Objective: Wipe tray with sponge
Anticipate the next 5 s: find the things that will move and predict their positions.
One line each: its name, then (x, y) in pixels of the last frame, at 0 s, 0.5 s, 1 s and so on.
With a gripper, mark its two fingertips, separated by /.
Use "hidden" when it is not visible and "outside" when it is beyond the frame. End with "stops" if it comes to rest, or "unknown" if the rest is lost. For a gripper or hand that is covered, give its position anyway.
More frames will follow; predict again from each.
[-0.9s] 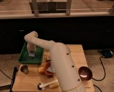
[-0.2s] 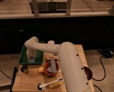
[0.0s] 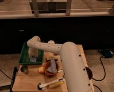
blue-gray sponge: (33, 59) (34, 56) (33, 55) (32, 56) (30, 56) stops
robot gripper: (30, 59)/(37, 59) (31, 56)/(37, 56) (30, 54)/(36, 54) (29, 55)/(35, 55) (27, 55)/(34, 56) stops

